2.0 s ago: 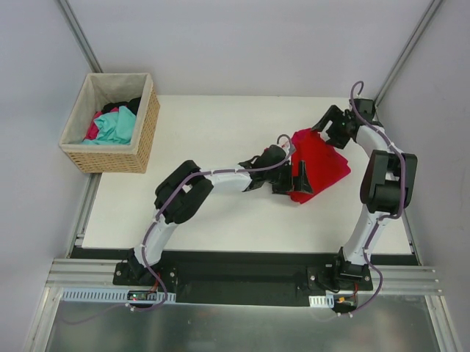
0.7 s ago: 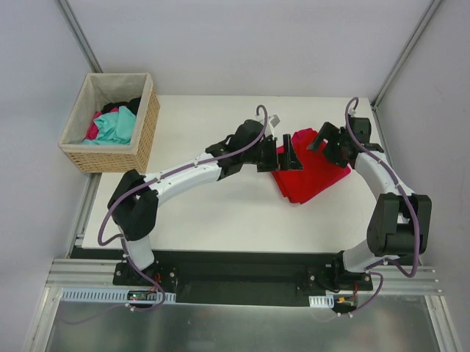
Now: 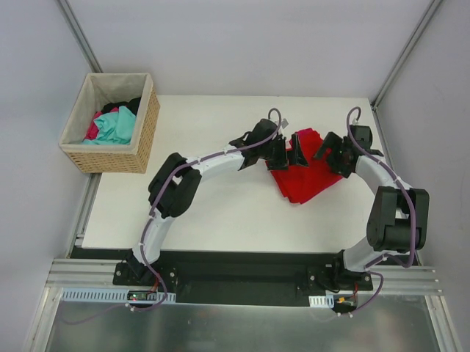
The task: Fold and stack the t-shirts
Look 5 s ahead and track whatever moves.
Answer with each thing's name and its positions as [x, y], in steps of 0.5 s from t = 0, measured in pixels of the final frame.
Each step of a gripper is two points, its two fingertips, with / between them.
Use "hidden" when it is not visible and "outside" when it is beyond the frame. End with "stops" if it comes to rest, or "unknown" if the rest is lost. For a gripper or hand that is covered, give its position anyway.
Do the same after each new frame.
robot's left gripper: [290, 167]/[308, 163] [278, 168]/[295, 162] [272, 164]/[287, 158] [294, 155]/[309, 152] [303, 181]/[319, 177] [302, 183]/[319, 179] [303, 182]/[319, 179] [301, 186]/[317, 182] [300, 192]/[315, 186] [302, 190]/[317, 185] [305, 188]/[321, 183]
robot's right gripper: [313, 157]/[332, 169] [315, 161]/[333, 173] [319, 163]/[338, 175] [318, 124]/[339, 135] [303, 138]/[322, 148] [302, 127]/[322, 137] [298, 123]/[319, 131] [295, 136]/[316, 144] [295, 136]/[315, 144] [299, 128]/[320, 136] [306, 135]/[328, 144]

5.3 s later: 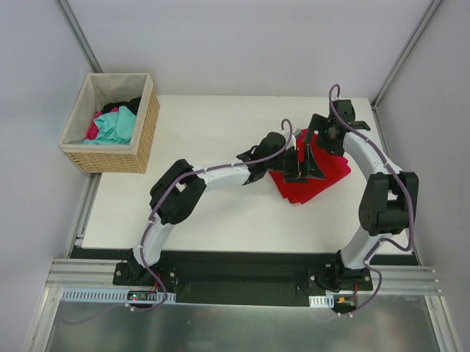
folded red t-shirt: [306, 168] [306, 169] [298, 173] [287, 176] [283, 177] stops
folded pink t-shirt: [308, 166] [308, 166] [300, 171] [290, 173] stops
robot's left gripper: [309, 180]/[325, 176] [302, 190]/[318, 187] [279, 195]/[295, 194] [261, 191]/[278, 189] [256, 191]/[274, 189] [239, 189]/[259, 187] [229, 193]/[249, 189] [234, 187]/[253, 183] [234, 186]/[252, 181] [237, 185]/[251, 180] [245, 182]/[252, 180]
robot's right gripper: [306, 143]/[328, 151] [305, 155]/[326, 164] [302, 154]/[323, 163] [269, 155]/[291, 160] [273, 148]/[296, 152] [284, 174]/[308, 178] [298, 169]/[322, 176] [296, 169]/[318, 176] [291, 168]/[312, 174] stops

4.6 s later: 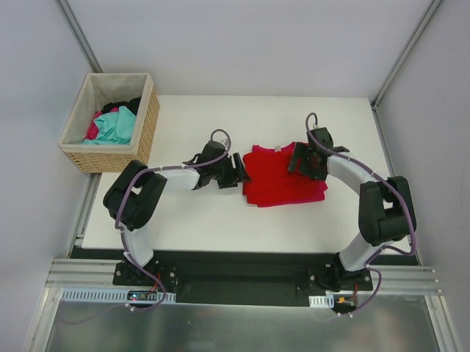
robot's left gripper: [239, 184]/[250, 180] [246, 182]/[253, 179] [249, 181]/[254, 180] [251, 181]/[252, 181] [252, 179]/[252, 179] [256, 174]/[256, 174] [258, 171]/[258, 171] [267, 168]/[267, 168] [267, 173]/[267, 173] [255, 177]/[273, 172] [262, 141]/[281, 137]
robot's right gripper: [291, 170]/[311, 177] [292, 171]/[311, 177] [294, 172]/[309, 177] [300, 175]/[300, 175] [301, 175]/[301, 175] [305, 171]/[306, 171] [309, 165]/[309, 166] [316, 163]/[316, 163] [316, 170]/[316, 170] [309, 172]/[331, 180] [312, 134]/[337, 142]

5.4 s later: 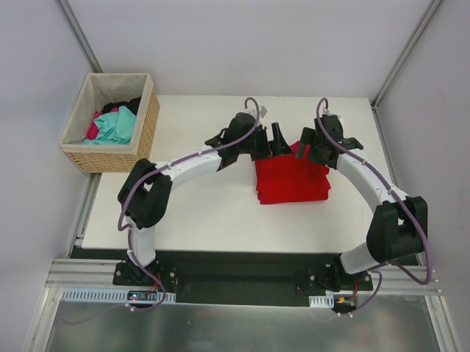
robot's left gripper: [274, 154]/[291, 150] [273, 172]/[289, 167] [274, 172]/[290, 168] [274, 173]/[289, 168] [274, 173]/[289, 168] [273, 168]/[288, 164] [273, 148]/[288, 143] [273, 156]/[287, 151] [273, 154]/[286, 148] [268, 157]/[280, 151] [266, 147]/[279, 142]
robot's right gripper: [301, 155]/[324, 162] [299, 150]/[321, 157] [294, 145]/[316, 153] [296, 152]/[317, 161] [297, 140]/[318, 148] [299, 145]/[324, 153] [309, 165]/[334, 173] [314, 179]/[339, 186] [325, 187]/[349, 194] [328, 193]/[352, 200] [321, 161]/[347, 169]

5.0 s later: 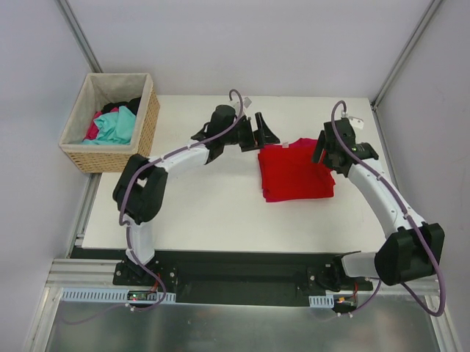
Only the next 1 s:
robot's left gripper: [265, 145]/[279, 140] [269, 170]/[284, 167] [267, 179]/[282, 176]

